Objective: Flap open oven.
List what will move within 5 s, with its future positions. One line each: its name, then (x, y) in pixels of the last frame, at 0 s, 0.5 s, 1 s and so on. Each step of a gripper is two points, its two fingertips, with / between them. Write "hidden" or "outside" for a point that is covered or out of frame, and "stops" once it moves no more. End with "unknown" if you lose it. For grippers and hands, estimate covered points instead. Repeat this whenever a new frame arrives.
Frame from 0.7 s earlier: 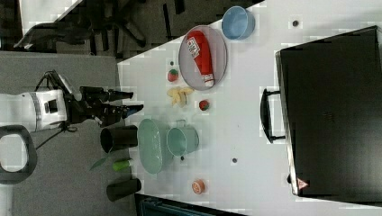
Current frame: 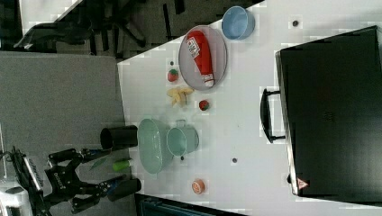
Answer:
oven door with black handle: (282, 114) (282, 114) (282, 114) (282, 114) (282, 114) (282, 114) (282, 114) (279, 114) (274, 114) (271, 114) (268, 113)
black two-finger gripper: (112, 152)/(125, 176) (144, 152)/(149, 163) (180, 144)/(183, 149) (217, 133)/(221, 137) (255, 122)/(258, 124) (269, 120)/(273, 120) (279, 119)/(283, 119) (275, 117)/(279, 117) (264, 115)/(268, 115) (258, 116)/(262, 117) (252, 117)/(256, 118)

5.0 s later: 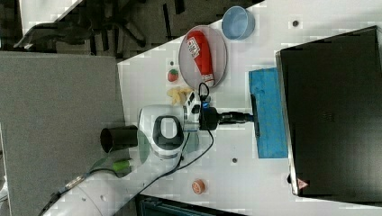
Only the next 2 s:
black two-finger gripper: (253, 118)/(257, 119) (241, 113)/(245, 115) (229, 109)/(233, 111) (209, 107)/(212, 109) (177, 106)/(180, 110)

